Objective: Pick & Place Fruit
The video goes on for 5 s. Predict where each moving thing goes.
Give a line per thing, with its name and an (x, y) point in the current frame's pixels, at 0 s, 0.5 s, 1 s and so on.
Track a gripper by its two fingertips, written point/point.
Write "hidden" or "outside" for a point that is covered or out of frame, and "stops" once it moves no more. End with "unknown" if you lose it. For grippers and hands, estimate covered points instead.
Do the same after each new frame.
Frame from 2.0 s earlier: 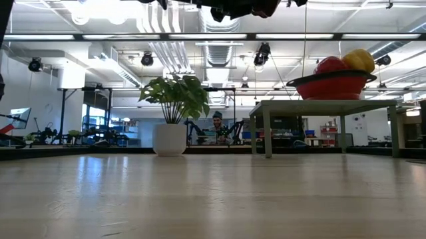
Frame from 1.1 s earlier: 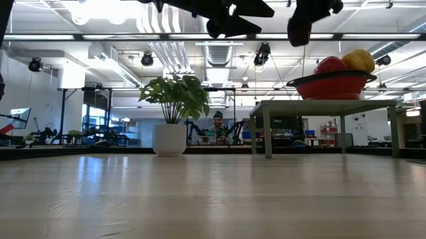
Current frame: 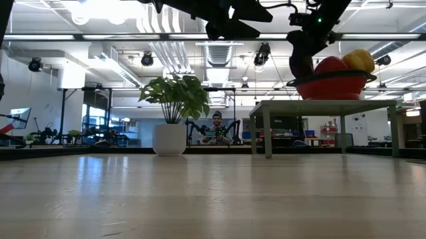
robot's left gripper: (256, 34)/(268, 18) (256, 34)/(268, 18) (256, 34)/(268, 17) (256, 33)/(268, 17) (256, 33)/(268, 17) (255, 34)/(267, 18) (230, 41)/(242, 31) (228, 33)/(241, 22) stops
robot's right gripper: (290, 65)/(300, 62) (291, 68)/(300, 65) (291, 69)/(302, 65) (291, 69)/(302, 64) (289, 63)/(300, 59) (280, 41)/(291, 40) (295, 22)/(299, 31) (370, 15)/(378, 29) outside outside outside

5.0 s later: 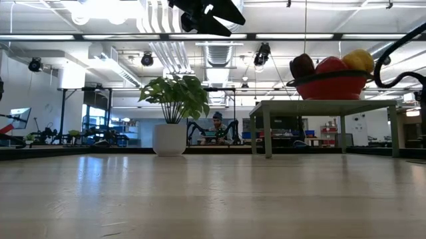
knife with pale handle: hidden hidden hidden hidden (305, 50) (293, 77) (286, 83) (281, 84) (280, 88) (282, 96) (283, 98)
robot's left gripper: (228, 33)/(241, 22) (228, 33)/(241, 22) (222, 25)/(235, 11) (204, 3)/outside outside outside (197, 2)/outside (196, 6)/outside (195, 8)/outside (195, 9)/outside (194, 11)/outside
robot's right gripper: outside outside outside outside (311, 53)/(314, 55) (299, 83)/(302, 84) (284, 80)/(287, 81) (285, 86)/(289, 86) (281, 90)/(284, 90) (279, 101)/(284, 101) (276, 101)/(286, 100)

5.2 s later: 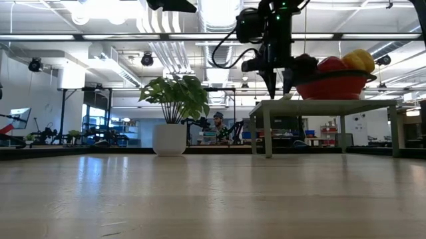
robot's left gripper: (194, 11)/outside (193, 12)/outside (170, 27)/(170, 21) (136, 45)/(136, 45) (120, 52)/(120, 52) (117, 84)/(116, 84) (112, 102)/(111, 102) stops
robot's right gripper: (274, 98)/(285, 97) (265, 74)/(273, 74) (291, 46)/(291, 46) (301, 56)/(301, 56) (322, 67)/(322, 67) (330, 102)/(330, 102) (332, 112)/(332, 112) stops

